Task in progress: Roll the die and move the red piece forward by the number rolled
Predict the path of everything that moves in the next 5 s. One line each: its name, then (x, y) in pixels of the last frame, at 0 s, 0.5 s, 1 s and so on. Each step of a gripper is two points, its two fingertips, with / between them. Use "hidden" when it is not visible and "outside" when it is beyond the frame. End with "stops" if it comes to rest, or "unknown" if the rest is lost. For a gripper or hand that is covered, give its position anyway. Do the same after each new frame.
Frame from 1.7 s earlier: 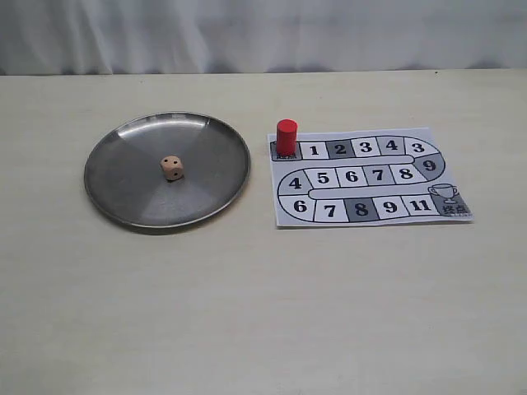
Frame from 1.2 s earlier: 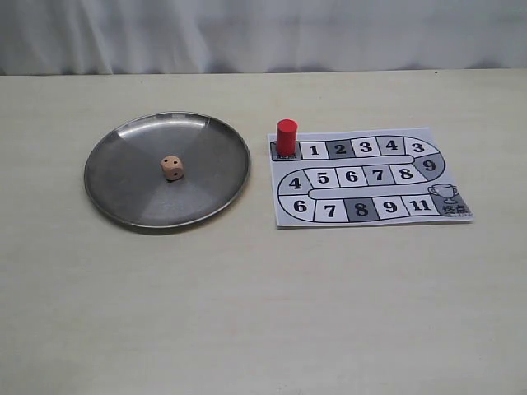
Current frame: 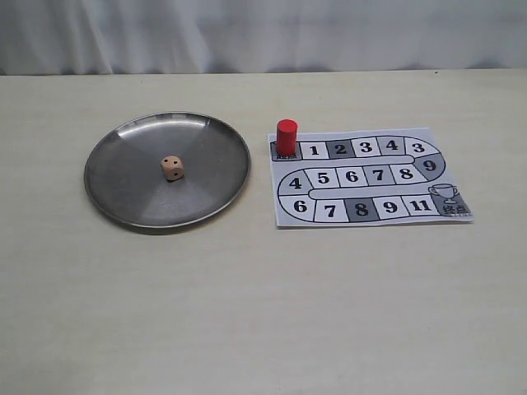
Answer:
wooden die: (172, 168) (172, 168) (172, 168) hidden hidden hidden hidden (319, 95) (368, 145) (369, 164) (371, 164)
robot's right gripper: outside outside (415, 213)/(418, 213) (207, 182)/(243, 171) (143, 172)/(181, 157) (160, 168)/(191, 155) (187, 138)/(208, 126) (329, 74)/(353, 65) (356, 146)/(378, 141) (340, 127)/(397, 110) (387, 60)/(392, 59)

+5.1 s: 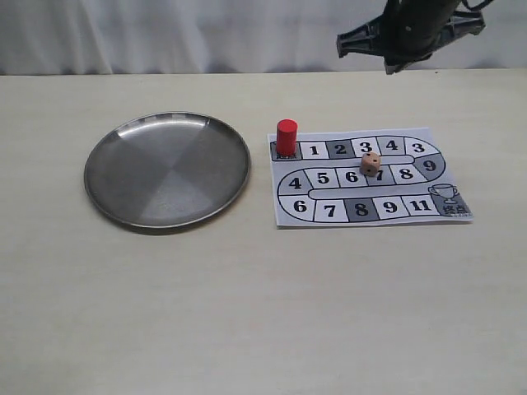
red cylindrical game piece: (287, 137) (287, 137) (287, 137) (287, 137) (287, 137) (287, 137) (287, 137) (288, 131) (296, 105) (306, 125) (315, 141)
robot's right gripper: (393, 67)/(397, 67) (390, 156)/(393, 156) (382, 174)/(385, 174) (379, 178)/(381, 177) (382, 176)/(385, 175) (350, 126)/(369, 123) (283, 120)/(328, 110) (275, 130)/(307, 124) (285, 94)/(309, 89) (302, 63)/(327, 56) (303, 136)/(325, 129)

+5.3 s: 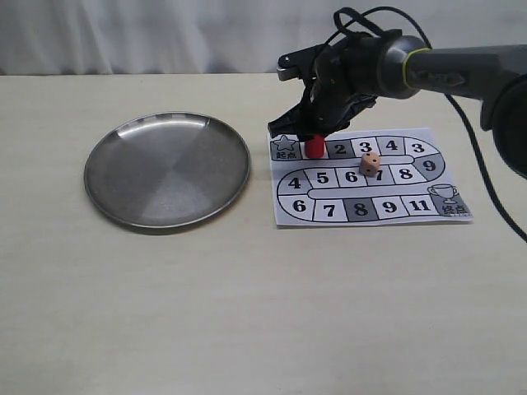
red cylindrical game piece: (315, 141) (328, 80) (359, 93) (352, 116) (344, 138) stops
robot's right gripper: (303, 136)/(325, 129) (315, 73)/(341, 65) (347, 81)/(373, 77) (333, 132)/(357, 131) (331, 134)/(358, 132) (376, 7)/(388, 6) outside outside outside outside outside

